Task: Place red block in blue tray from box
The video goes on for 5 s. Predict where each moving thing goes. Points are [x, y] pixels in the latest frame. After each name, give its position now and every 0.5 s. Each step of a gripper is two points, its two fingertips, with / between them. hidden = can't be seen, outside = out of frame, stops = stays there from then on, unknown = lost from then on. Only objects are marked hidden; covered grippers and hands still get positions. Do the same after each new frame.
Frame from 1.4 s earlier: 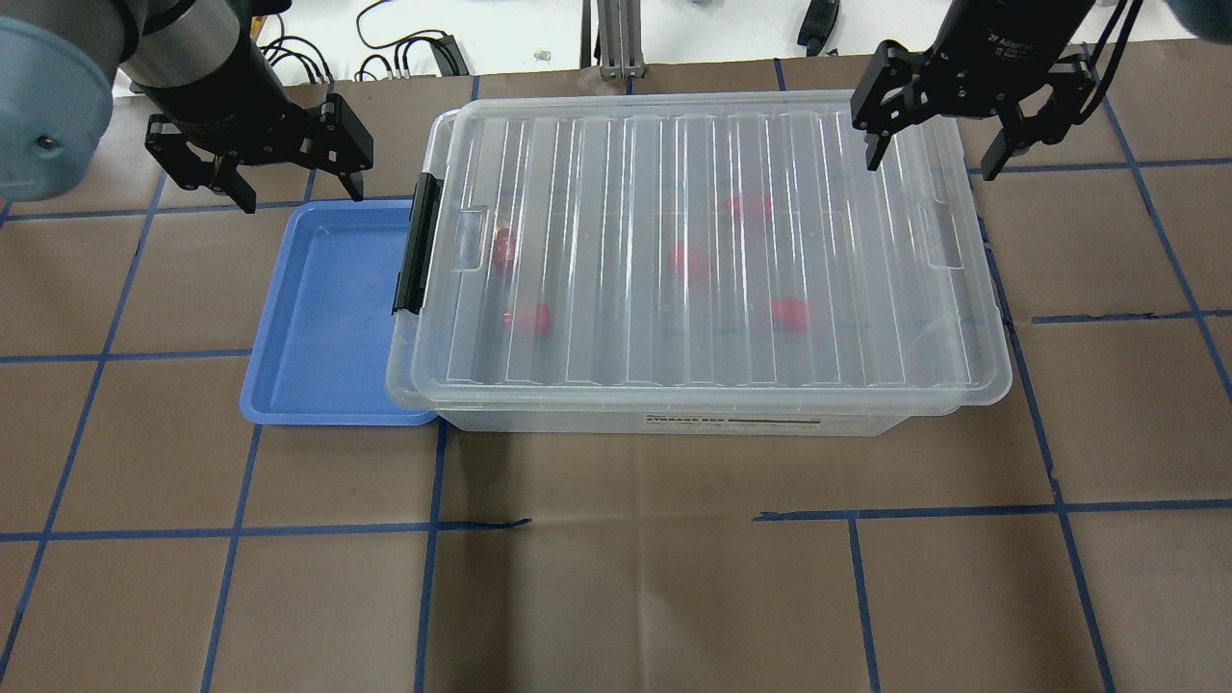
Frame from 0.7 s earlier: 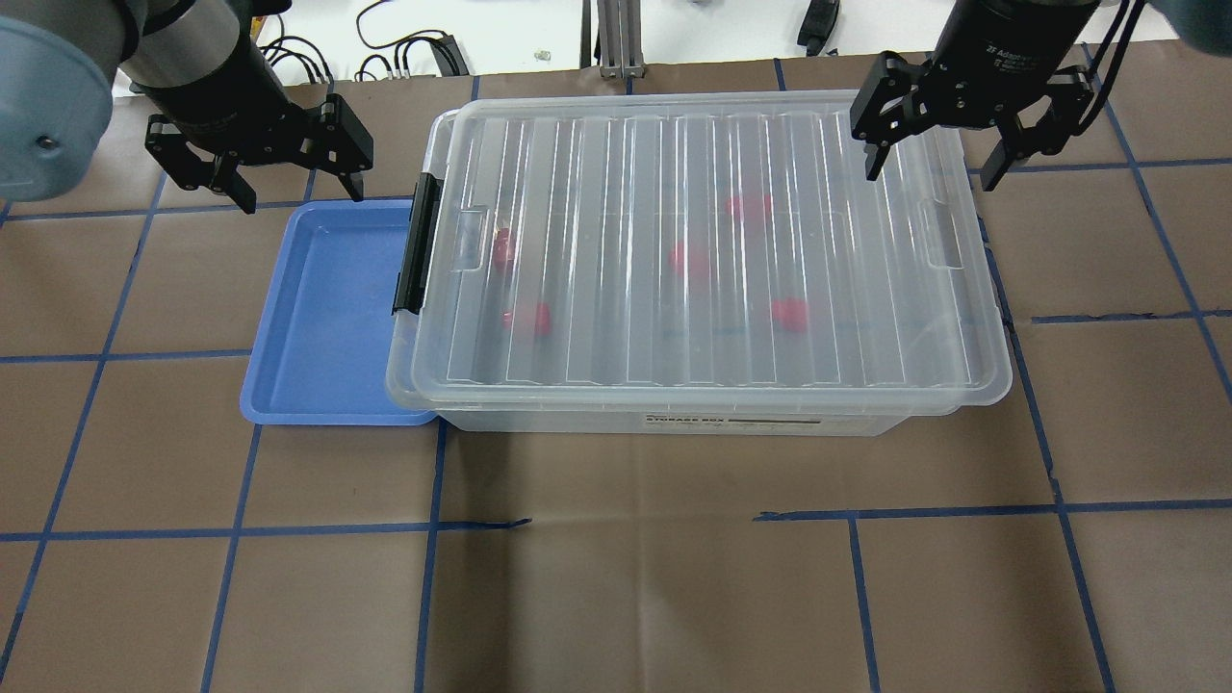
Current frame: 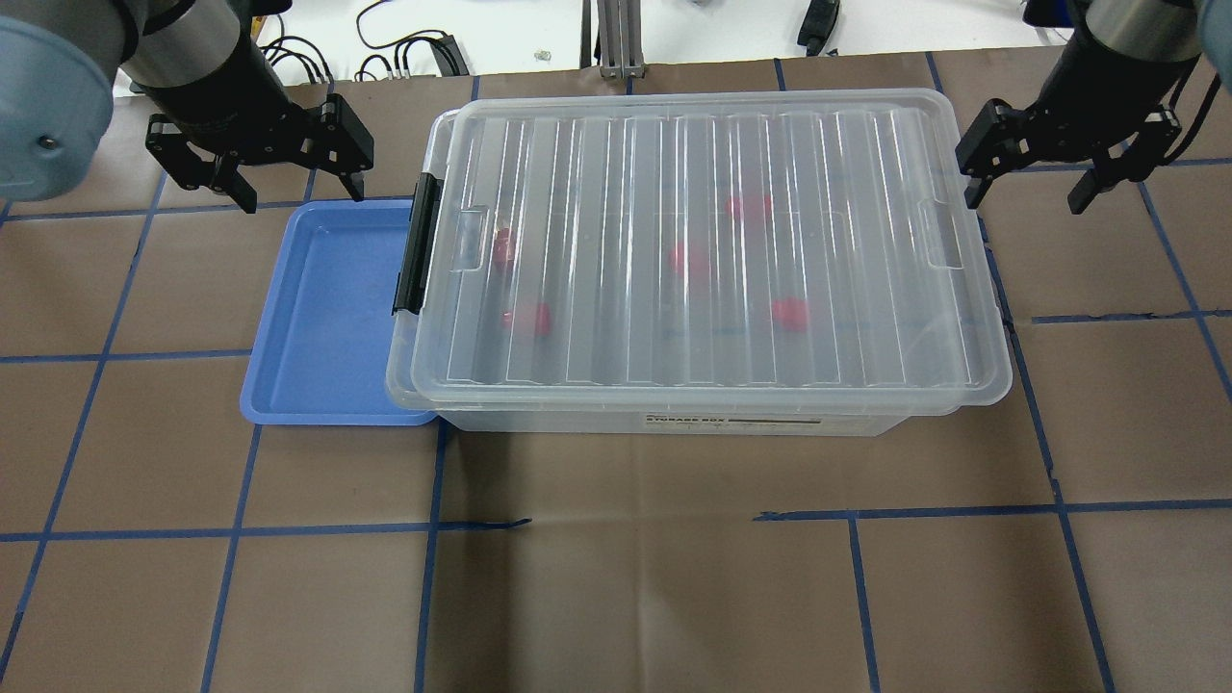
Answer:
clear plastic box lid: [708, 248] [715, 248] [721, 247] [743, 247] [800, 249] [858, 251] [882, 252] stops
robot's left gripper: [258, 205]/[356, 194] [258, 206]/[356, 194] [261, 206]/[359, 195] [265, 204]/[362, 197] [273, 195]/[363, 212] [335, 215]/[381, 275] [405, 224]/[400, 298] [467, 240]/[453, 308] [514, 263]/[502, 325] [526, 281]/[516, 340] [530, 293]/[522, 337]
robot's right gripper: [969, 199]/[1067, 204] [967, 251]/[1054, 254] [960, 276]/[1043, 275] [998, 273]/[1079, 267] [1060, 273]/[1142, 263] [1131, 282]/[1214, 269] [1163, 267]/outside [1074, 196]/[1181, 191] [898, 173]/[1005, 181] [863, 179]/[968, 190] [861, 181]/[966, 193]

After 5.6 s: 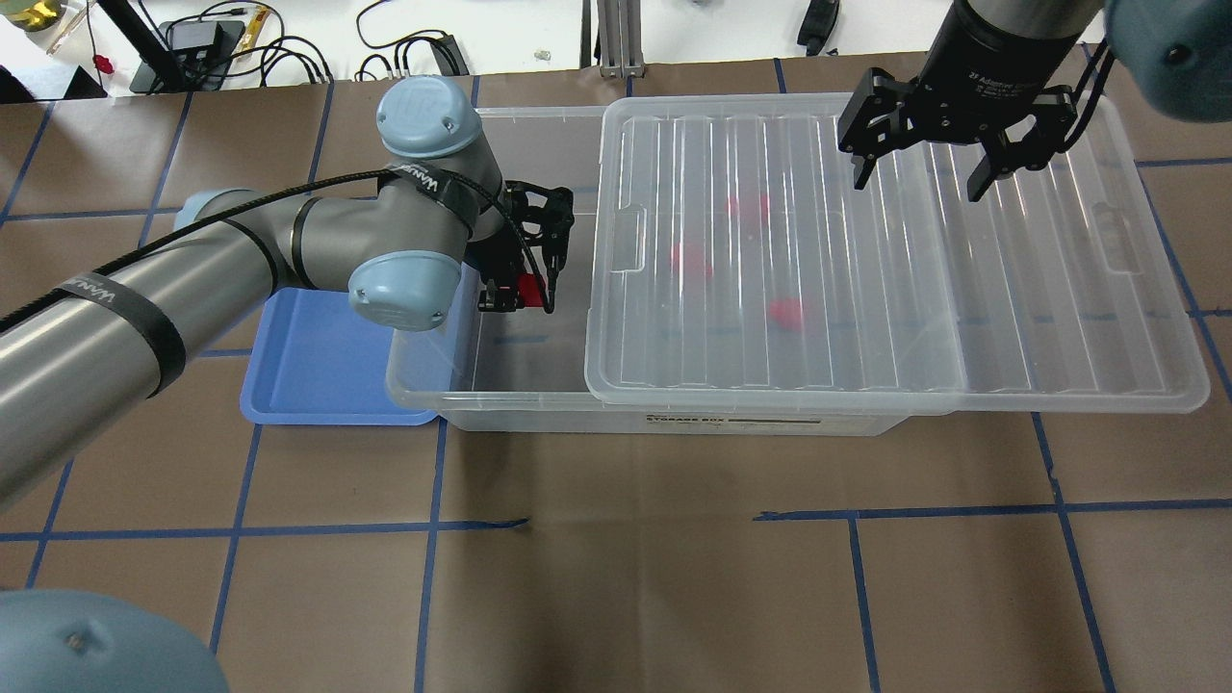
clear plastic box lid: [882, 252] [882, 252] [882, 252] [882, 252] [882, 252] [868, 252] [817, 252] [768, 252] [721, 252] [706, 252] [706, 252]
red block: [522, 291] [453, 255] [389, 265] [326, 301] [342, 317] [356, 329] stops
robot's left gripper: [518, 281]/[515, 304] [463, 242]/[460, 269] [343, 244]/[338, 271] [320, 290]/[313, 314] [348, 312]/[342, 334] [354, 304]/[343, 343] [330, 253]/[312, 313] [323, 229]/[314, 296] [316, 235]/[347, 297] [292, 220]/[371, 248] [296, 223]/[392, 216]
robot's right gripper: [861, 183]/[965, 194] [868, 184]/[972, 194] [989, 182]/[1091, 184] [1180, 222]/outside [1227, 260]/outside [1186, 279]/outside [1104, 282]/[1187, 291] [1044, 292]/[1121, 300] [995, 290]/[1071, 295] [998, 265]/[1078, 268] [1007, 186]/[1104, 189]

